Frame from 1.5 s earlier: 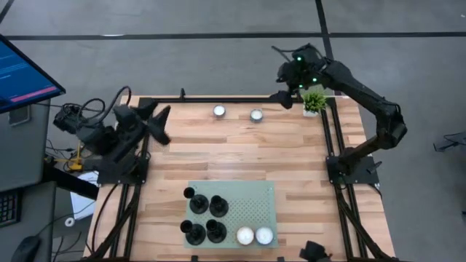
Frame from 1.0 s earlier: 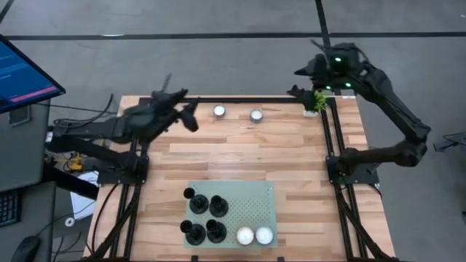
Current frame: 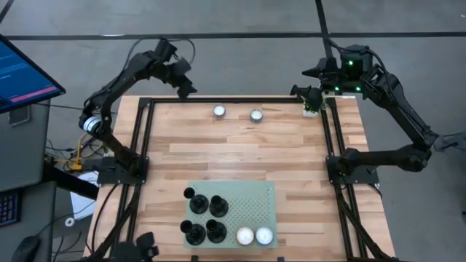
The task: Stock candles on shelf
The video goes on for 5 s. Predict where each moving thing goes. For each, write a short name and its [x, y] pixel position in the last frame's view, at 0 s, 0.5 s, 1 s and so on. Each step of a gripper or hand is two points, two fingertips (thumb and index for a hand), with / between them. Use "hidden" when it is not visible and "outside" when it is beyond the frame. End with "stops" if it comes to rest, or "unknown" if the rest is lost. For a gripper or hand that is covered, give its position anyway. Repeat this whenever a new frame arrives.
left gripper: [197, 91]/[190, 82] [191, 88]/[184, 79] [185, 85]/[178, 77] [179, 82]/[172, 74] [183, 79]/[177, 73] [187, 76]/[182, 71] [191, 74]/[186, 69] [195, 82]/[192, 77] [191, 87]/[188, 82] [192, 91]/[189, 87] [194, 91]/[192, 89]
right gripper: [293, 90]/[301, 73] [290, 91]/[298, 74] [287, 92]/[295, 76] [283, 93]/[292, 78] [274, 95]/[283, 80] [265, 98]/[274, 82] [256, 100]/[264, 84] [273, 103]/[281, 88] [270, 108]/[279, 94] [272, 115]/[282, 101] [281, 120]/[289, 106]
hand on the left: outside outside outside [142, 247]/[137, 231] [147, 246]/[140, 229] [151, 244]/[144, 226] [156, 242]/[147, 223] [159, 238]/[154, 218] [154, 235]/[154, 217] [150, 236]/[154, 215] [149, 235]/[154, 212]

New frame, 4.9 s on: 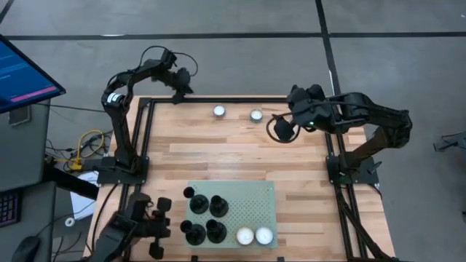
left gripper: [194, 92]/[191, 90] [196, 87]/[195, 85] [199, 82]/[199, 80] [199, 77]/[199, 75] [191, 66]/[190, 64] [176, 37]/[175, 33] [175, 38]/[174, 34] [183, 68]/[181, 64] [191, 79]/[189, 74] [189, 76]/[184, 71] [189, 85]/[186, 83]
right gripper: [280, 120]/[289, 106] [282, 118]/[291, 104] [284, 116]/[293, 102] [285, 115]/[294, 101] [283, 112]/[292, 99] [267, 101]/[277, 89] [231, 100]/[240, 89] [231, 101]/[241, 91] [247, 104]/[257, 92] [256, 106]/[262, 93] [262, 99]/[259, 84]
hand on the left: [149, 236]/[154, 213] [150, 230]/[155, 209] [151, 224]/[155, 205] [151, 219]/[152, 200] [145, 221]/[140, 203] [128, 247]/[117, 229] [121, 255]/[110, 236] [144, 246]/[135, 226] [157, 245]/[149, 223] outside outside

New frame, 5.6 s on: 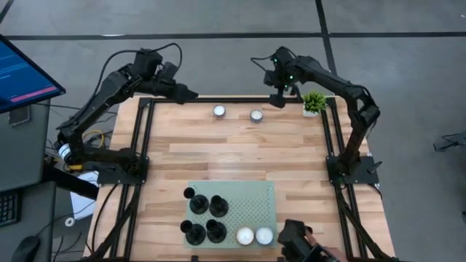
left gripper: [199, 95]/[197, 93] [199, 94]/[197, 92] [196, 97]/[193, 94] [191, 100]/[189, 96] [184, 104]/[184, 99] [188, 95]/[187, 89] [194, 85]/[193, 77] [202, 91]/[202, 82] [203, 98]/[203, 88] [204, 96]/[205, 87] [204, 97]/[206, 87]
right gripper: [272, 100]/[269, 86] [270, 108]/[267, 93] [274, 110]/[275, 93] [275, 112]/[279, 94] [273, 114]/[277, 97] [273, 114]/[277, 97] [270, 110]/[275, 94] [268, 108]/[275, 93] [268, 107]/[275, 93] [268, 104]/[274, 90] [266, 103]/[273, 88]
hand on the left: outside outside outside outside [154, 257]/[161, 237] [148, 249]/[153, 227] [148, 234]/[151, 212] [159, 230]/[165, 207] [161, 228]/[167, 205] [163, 230]/[171, 207] [165, 233]/[174, 209]
hand on the right: [299, 253]/[307, 231] [297, 259]/[304, 242] outside outside outside outside outside outside outside outside outside

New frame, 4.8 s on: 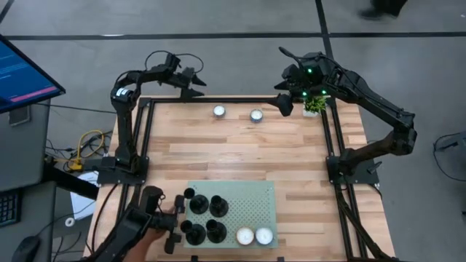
left gripper: [205, 95]/[206, 85] [203, 99]/[207, 90] [202, 107]/[205, 98] [202, 107]/[205, 99] [203, 109]/[206, 100] [203, 113]/[206, 103] [203, 115]/[206, 105] [201, 110]/[203, 100] [191, 93]/[190, 81] [190, 86]/[189, 73] [185, 80]/[183, 68]
right gripper: [267, 102]/[274, 87] [264, 104]/[271, 89] [263, 103]/[271, 88] [255, 109]/[263, 94] [251, 110]/[260, 95] [249, 110]/[257, 95] [247, 108]/[256, 93] [249, 103]/[258, 88] [257, 99]/[263, 86] [258, 109]/[263, 96] [261, 113]/[266, 100]
hand on the left: [165, 232]/[174, 209] [163, 234]/[175, 209] [161, 240]/[174, 215] [160, 241]/[173, 216] [161, 245]/[173, 218] [163, 249]/[175, 221] [164, 252]/[175, 223] [159, 251]/[167, 223] [139, 252]/[142, 226] [126, 256]/[129, 235] outside

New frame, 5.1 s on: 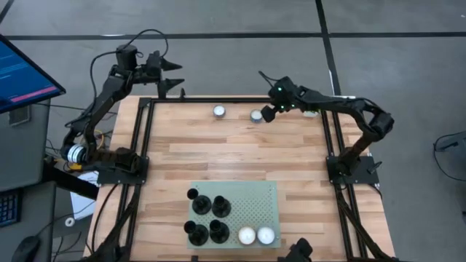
white tealight candle: [256, 116] [256, 116] [256, 116] [258, 117] [260, 117] [261, 116] [268, 147] [272, 186] [265, 192] [263, 201] [266, 207]
left gripper: [184, 79]/[182, 67] [185, 81]/[183, 68] [189, 85]/[188, 72] [190, 87]/[189, 74] [190, 86]/[189, 74] [190, 84]/[189, 75] [190, 83]/[189, 74] [190, 82]/[188, 73] stops
right gripper: [261, 114]/[267, 100] [262, 114]/[267, 102] [258, 119]/[263, 107] [257, 123]/[262, 111] [258, 122]/[263, 112] [259, 120]/[264, 110] [268, 152]/[270, 141] [273, 193]/[271, 180] [266, 199]/[264, 186] [264, 207]/[263, 194] [266, 214]/[266, 200]

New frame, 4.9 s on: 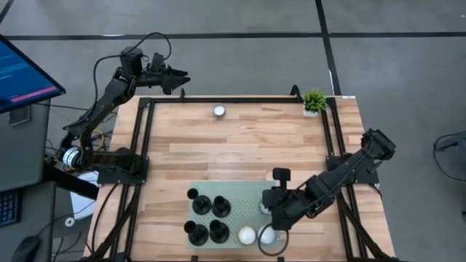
left gripper: [191, 79]/[188, 73] [191, 79]/[188, 73] [191, 78]/[188, 73] [194, 79]/[191, 75] [202, 86]/[199, 84] [201, 97]/[198, 93] [200, 107]/[196, 103] [195, 110]/[191, 105] [187, 103]/[185, 97] stops
right gripper: [266, 213]/[266, 199] [267, 216]/[266, 203] [267, 218]/[266, 203] [268, 214]/[266, 195] [267, 188]/[269, 173] [264, 173]/[270, 160] [261, 158]/[270, 147] [245, 134]/[254, 124] [220, 115]/[225, 103] [216, 117]/[221, 105] [219, 117]/[222, 106]

